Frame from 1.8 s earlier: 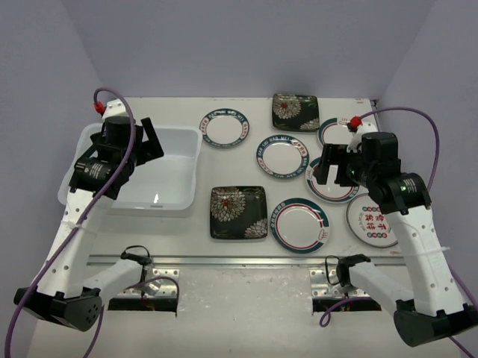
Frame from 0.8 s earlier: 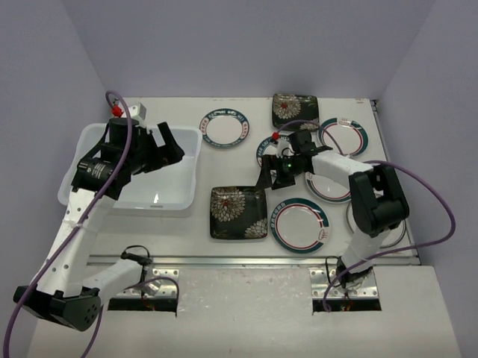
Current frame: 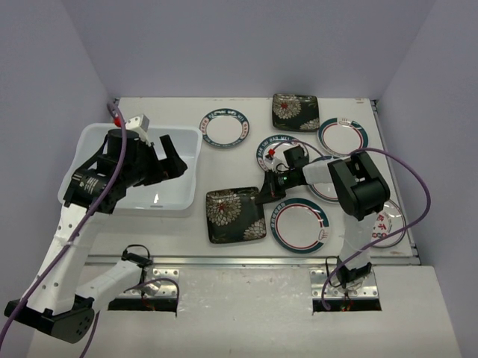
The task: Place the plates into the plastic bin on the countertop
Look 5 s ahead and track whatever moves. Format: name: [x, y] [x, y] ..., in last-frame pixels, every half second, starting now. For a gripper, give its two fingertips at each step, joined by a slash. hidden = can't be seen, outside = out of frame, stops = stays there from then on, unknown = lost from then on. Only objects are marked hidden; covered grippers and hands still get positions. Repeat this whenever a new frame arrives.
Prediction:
black square floral plate: [236, 216] [241, 190] [246, 175] [251, 160] [214, 140] [159, 133] [146, 156] [147, 163] [151, 164] [156, 170] [160, 175]
robot's left gripper: [158, 172]/[185, 167] [163, 173]/[190, 169] [191, 164]/[213, 161] [230, 165]/[233, 165] [211, 143]/[211, 143] [144, 139]/[144, 138] [134, 169]/[135, 168] [144, 174]/[144, 173] [149, 173]/[150, 162] [154, 180]/[157, 153] [142, 159]/[155, 134]
robot's right gripper: [256, 203]/[256, 203] [264, 183]/[264, 183] [283, 168]/[283, 168] [280, 156]/[280, 156] [282, 141]/[286, 152] [288, 143]/[302, 152] [288, 144]/[300, 152] [285, 142]/[297, 151] [284, 144]/[296, 153] [284, 137]/[298, 147] [287, 122]/[305, 132]

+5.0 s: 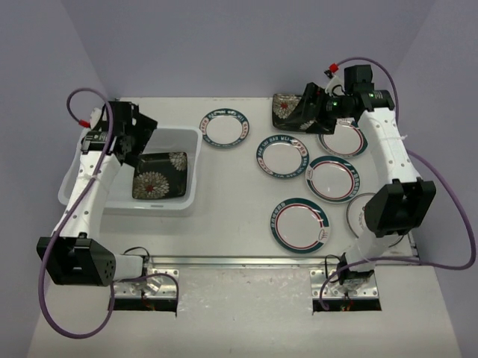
black square floral plate: [296, 113] [296, 113] [296, 113] [295, 113] [287, 114] [276, 117] [270, 117] [269, 116] [265, 119] [253, 130] [246, 135]
robot's left gripper: [140, 154]/[154, 130] [146, 171]/[171, 161] [159, 185]/[185, 179] [165, 187]/[190, 182] [170, 185]/[194, 179] [175, 179]/[198, 173] [177, 175]/[198, 169] [179, 172]/[201, 166] [181, 170]/[203, 164] [186, 151]/[208, 146] [216, 140]/[219, 139]
robot's right gripper: [288, 120]/[306, 130] [305, 114]/[327, 119] [307, 114]/[327, 115] [303, 116]/[320, 114] [307, 115]/[308, 115] [296, 118]/[296, 118] [291, 119]/[291, 119] [290, 116]/[290, 116] [287, 121]/[287, 121] [279, 126]/[279, 126] [270, 131]/[270, 131]

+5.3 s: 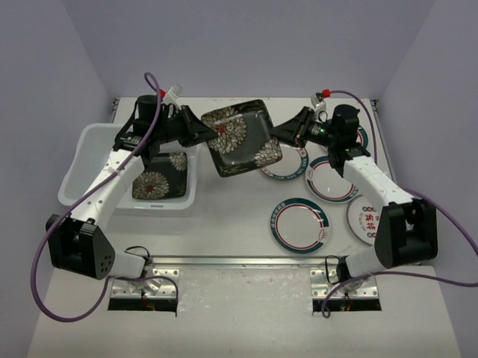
black square floral plate: [241, 138] [177, 127] [150, 150] [151, 167] [156, 178] [157, 172] stops
robot's left gripper: [217, 134]/[217, 134] [152, 133]/[153, 132] [130, 168]/[130, 168] [125, 179]/[125, 179] [143, 185]/[143, 184] [142, 182]/[143, 177] [142, 190]/[149, 168] [136, 152]/[152, 129] [152, 158]/[174, 144] [152, 166]/[173, 153] [152, 170]/[173, 157]
robot's right gripper: [268, 132]/[269, 135] [284, 136]/[294, 148] [288, 145]/[301, 156] [288, 150]/[301, 161] [288, 151]/[300, 162] [287, 159]/[299, 170] [286, 161]/[298, 173] [269, 163]/[287, 172] [228, 150]/[246, 161] [224, 138]/[236, 151] [236, 142]/[236, 142]

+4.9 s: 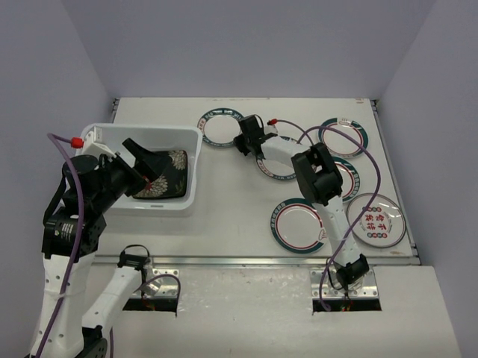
round plate with lettered green rim: [222, 127] [244, 104] [243, 106] [233, 139] [228, 141] [211, 140] [169, 142] [150, 156] [154, 168] [158, 177] [158, 177]
robot's left gripper: [151, 170]/[172, 158] [155, 163]/[177, 151] [178, 150]/[198, 144] [198, 152]/[210, 149] [195, 157]/[207, 155] [196, 145]/[196, 145] [154, 155]/[154, 155] [137, 172]/[137, 172] [142, 179]/[149, 170] [135, 175]/[157, 158] [227, 154]/[252, 152]
robot's right gripper: [236, 143]/[236, 143] [256, 120]/[256, 120] [266, 116]/[266, 116] [262, 137]/[262, 137] [260, 137]/[260, 137] [251, 137]/[257, 143] [282, 145]/[295, 154] [283, 153]/[296, 163] [286, 162]/[302, 171] [300, 170]/[323, 178] [309, 147]/[333, 156]

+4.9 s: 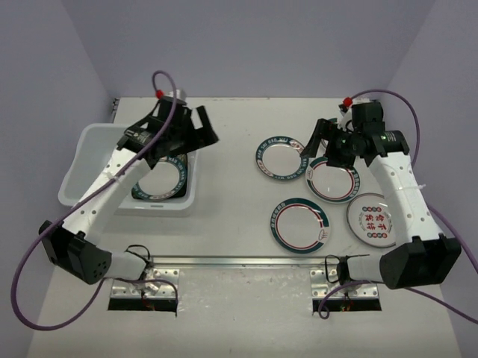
round plate with green and red rings: [300, 225] [300, 225] [304, 226] [297, 212] [279, 174] [160, 146] [149, 169] [158, 174] stops
robot's left gripper: [189, 147]/[215, 140] [267, 215]/[290, 220] [275, 224]/[286, 226] [275, 224]/[275, 224] [256, 180]/[256, 180] [129, 147]/[129, 147] [136, 182]/[136, 182] [139, 190]/[148, 165] [143, 171]/[158, 149] [163, 170]/[182, 156] [164, 176]/[184, 163]
robot's right gripper: [303, 154]/[326, 163] [319, 145]/[344, 152] [307, 155]/[329, 161] [302, 156]/[322, 162] [302, 154]/[323, 161] [302, 149]/[322, 156] [301, 148]/[321, 155] [301, 155]/[322, 165] [279, 187]/[297, 202] [277, 171]/[283, 192] [280, 179]/[280, 179]

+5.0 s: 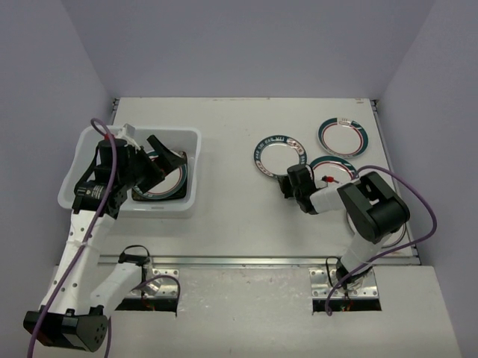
round plate with lettered green rim: [280, 157] [254, 148] [222, 145] [200, 142] [151, 157] [156, 174] stops
robot's left gripper: [164, 176]/[184, 163] [176, 157]/[197, 148] [192, 155]/[206, 151] [185, 150]/[185, 149] [143, 172]/[143, 171] [136, 190]/[150, 168] [132, 180]/[149, 159] [242, 160]/[263, 154] [292, 184]/[310, 176] [309, 176]/[312, 175] [298, 176]/[298, 176]
robot's right gripper: [280, 179]/[280, 179] [263, 149]/[263, 149] [244, 151]/[244, 151] [243, 149]/[258, 162] [276, 166]/[295, 177] [280, 172]/[301, 181] [284, 159]/[307, 168] [311, 142]/[338, 149] [312, 171]/[337, 178] [311, 177]/[334, 183] [309, 179]/[332, 185]

